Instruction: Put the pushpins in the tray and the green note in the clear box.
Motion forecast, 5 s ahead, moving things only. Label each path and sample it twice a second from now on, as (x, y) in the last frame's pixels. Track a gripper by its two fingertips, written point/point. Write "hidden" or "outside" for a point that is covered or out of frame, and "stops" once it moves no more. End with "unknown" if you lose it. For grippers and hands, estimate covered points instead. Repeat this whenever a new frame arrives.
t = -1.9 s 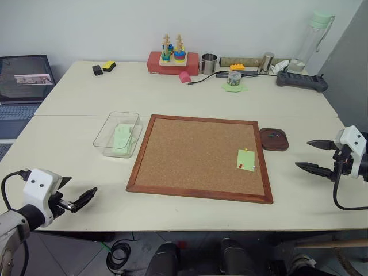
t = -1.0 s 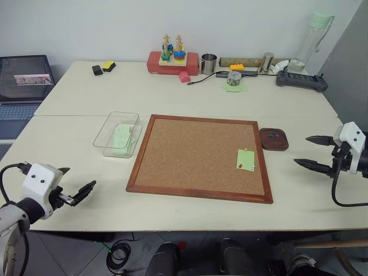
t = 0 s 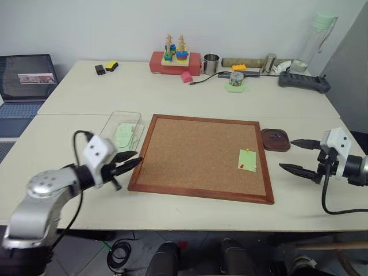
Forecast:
yellow pushpin: (246, 150) (246, 150) (246, 149) (246, 149) (246, 149) (248, 145) (257, 136) hidden hidden hidden hidden
left gripper: (137, 152)/(143, 159) (189, 152)/(190, 153) (195, 158)/(197, 159) stops
right gripper: (290, 142)/(279, 164) (273, 138)/(261, 158) (251, 138)/(240, 152) (248, 141)/(241, 151) (245, 144)/(242, 149) (246, 143)/(245, 145) (255, 134)/(254, 135) (269, 133)/(267, 135) (275, 132)/(271, 136) (271, 142)/(265, 154) (258, 157)/(252, 171)

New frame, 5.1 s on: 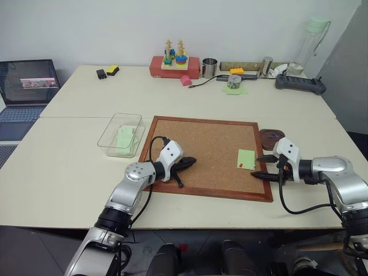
white pushpin: (254, 167) (253, 165) (253, 163) (255, 158) (263, 143) (272, 138) hidden hidden hidden hidden hidden
right gripper: (256, 159)/(250, 173) (254, 160)/(251, 169) (253, 160)/(251, 165) (254, 156)/(253, 159) (262, 141)/(261, 143) (271, 137)/(269, 139) (279, 123)/(265, 136) (245, 155)/(238, 172) (243, 158)/(237, 171) (242, 162)/(240, 166) (241, 160)/(240, 162)

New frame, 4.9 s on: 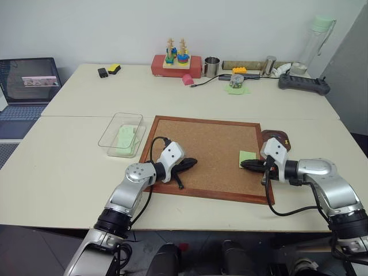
green paper note: (247, 160) (246, 143) (235, 134) (224, 138) (220, 140) (219, 141) (213, 130) (209, 126) (211, 131) (194, 124) (147, 117)
red pushpin: (243, 164) (241, 150) (231, 146) (221, 153) (217, 154) (215, 153) hidden hidden hidden hidden hidden
left gripper: (197, 160)/(198, 162) (194, 154)/(197, 155) (197, 136)/(207, 143) (211, 133)/(223, 137) (217, 137)/(223, 139) (216, 139)/(219, 140) (211, 128)/(213, 129) (207, 123)/(209, 124) (209, 128)/(211, 129) (193, 122)/(195, 123) (143, 114)/(148, 115)
right gripper: (241, 163)/(240, 165) (239, 148)/(239, 151) (229, 144)/(229, 147) (218, 151)/(218, 154) (215, 153)/(215, 155) (213, 151)/(213, 154) (246, 134)/(245, 136) (275, 129)/(273, 132) (282, 136)/(275, 140) (281, 121)/(265, 132) (231, 109)/(223, 132)

